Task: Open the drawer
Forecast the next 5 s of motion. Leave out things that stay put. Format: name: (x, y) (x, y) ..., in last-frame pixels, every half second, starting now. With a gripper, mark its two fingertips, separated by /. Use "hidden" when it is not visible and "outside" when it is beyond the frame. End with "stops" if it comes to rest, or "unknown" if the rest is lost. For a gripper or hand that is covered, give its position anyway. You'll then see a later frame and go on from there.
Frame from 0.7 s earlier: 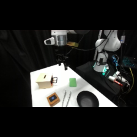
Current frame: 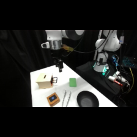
wooden drawer with red front and black handle: (48, 81) (48, 81) (48, 81) (48, 81) (48, 81) (48, 81) (48, 81) (48, 81) (49, 81) (52, 81) (54, 81)
black robot gripper: (61, 72)/(57, 67) (56, 74)/(54, 69) (51, 76)/(51, 71) (51, 81)/(52, 77) (52, 83)/(52, 79) (52, 84)/(53, 80) (52, 86)/(54, 82) (53, 86)/(54, 82) (56, 86)/(57, 82) (59, 86)/(59, 82) (61, 85)/(61, 81)

